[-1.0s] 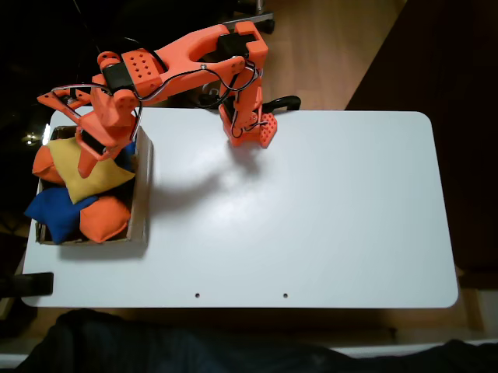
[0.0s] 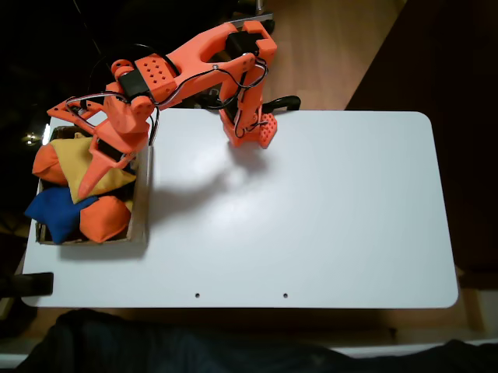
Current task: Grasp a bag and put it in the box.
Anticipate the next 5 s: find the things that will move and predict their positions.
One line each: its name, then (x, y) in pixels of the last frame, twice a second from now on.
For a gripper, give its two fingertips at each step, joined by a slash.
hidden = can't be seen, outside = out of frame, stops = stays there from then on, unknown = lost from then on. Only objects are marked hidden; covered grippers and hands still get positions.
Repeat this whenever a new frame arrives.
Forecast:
gripper: (121, 169)/(80, 201) (121, 167)/(73, 206) (131, 176)/(82, 215) (163, 188)/(112, 222) (212, 198)/(181, 229) (241, 193)/(228, 214) (251, 197)/(247, 206) (253, 202)/(253, 202) (246, 206)/(246, 206) (244, 205)/(244, 205) (244, 199)/(244, 199)

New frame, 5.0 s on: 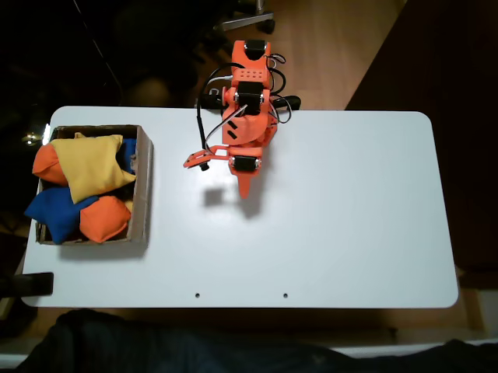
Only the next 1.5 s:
gripper: (244, 199)/(244, 199) (244, 193)/(244, 193) (246, 187)/(246, 187) (249, 187)/(249, 187)

